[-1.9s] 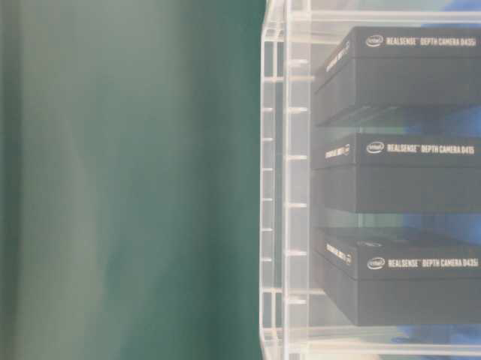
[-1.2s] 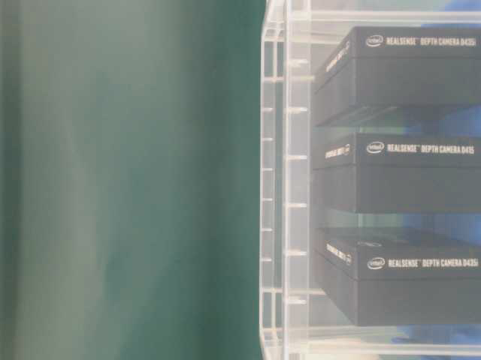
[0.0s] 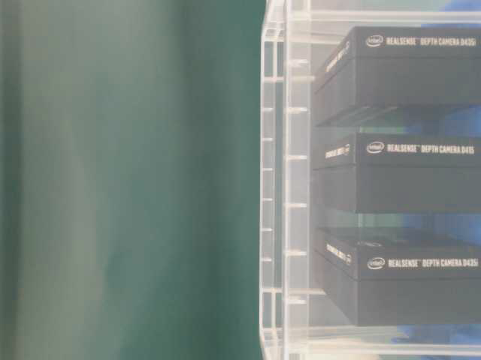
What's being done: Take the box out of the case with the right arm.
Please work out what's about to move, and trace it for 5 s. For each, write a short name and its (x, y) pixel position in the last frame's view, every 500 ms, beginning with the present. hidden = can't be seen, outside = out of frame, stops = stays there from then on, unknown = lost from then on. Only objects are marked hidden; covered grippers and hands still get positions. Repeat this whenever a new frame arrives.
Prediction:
robot's right gripper: outside outside outside outside outside outside outside outside outside outside (190, 129)

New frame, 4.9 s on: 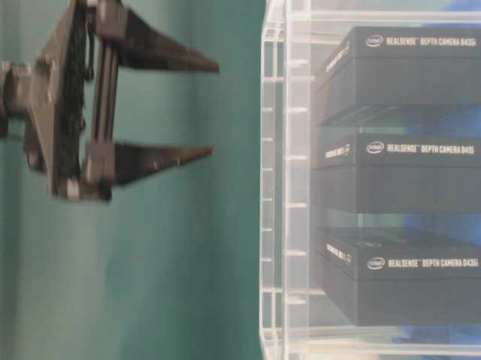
robot's right gripper: (186, 107) (204, 189) (206, 189) (206, 188) (206, 186) (206, 185) (231, 177) (277, 175) (340, 181) (343, 182) (346, 180)

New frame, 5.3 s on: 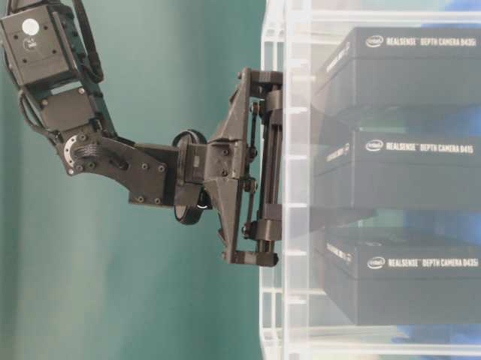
black RealSense D415 box: (400, 172) (352, 177) (254, 174) (200, 170) (198, 168) (196, 165) (195, 164) (195, 164) (183, 153) (164, 137) (124, 125)
robot's right gripper: (345, 181) (317, 186) (207, 189) (162, 172) (162, 172) (162, 172) (162, 172) (162, 172) (145, 166) (112, 150) (82, 147)

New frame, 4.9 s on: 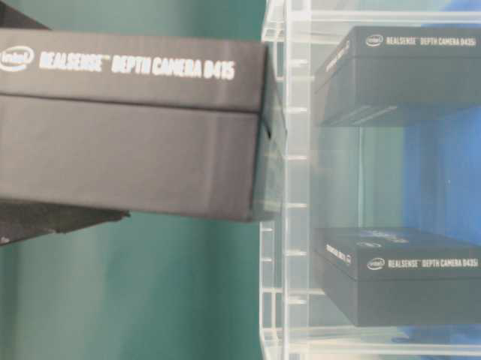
black RealSense D415 box: (124, 125) (226, 131) (397, 142) (466, 150) (479, 150) (479, 157) stops
robot's right gripper: (81, 147) (126, 158) (368, 175) (465, 164) (469, 163) (465, 134) (362, 128) (243, 117) outside outside outside

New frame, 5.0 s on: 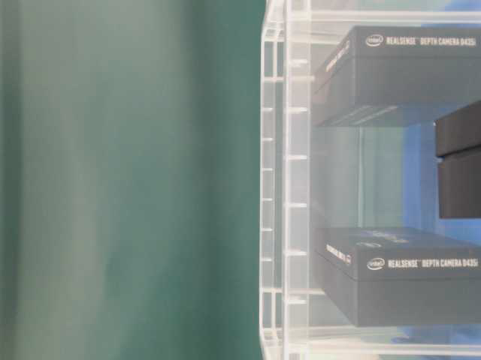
robot's right gripper: outside outside outside outside outside (192, 35) (208, 209) (230, 261) (229, 261) (233, 263) (236, 267)

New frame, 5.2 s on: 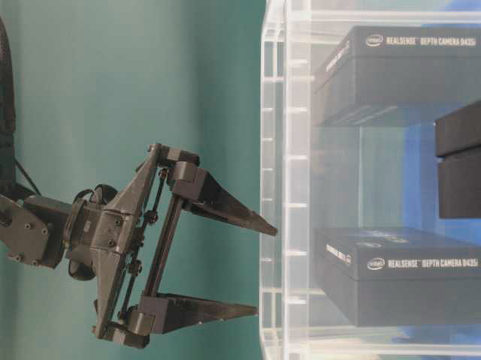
black RealSense D435i box: (401, 275) (401, 275) (401, 275) (401, 277) (401, 274) (401, 271) (393, 266) (352, 251) (221, 262) (172, 271) (167, 272)
robot's right gripper: (236, 267) (243, 268) (288, 263) (340, 272) (342, 270) (347, 263) (348, 259) (301, 243) (173, 247) (120, 255) (120, 255)

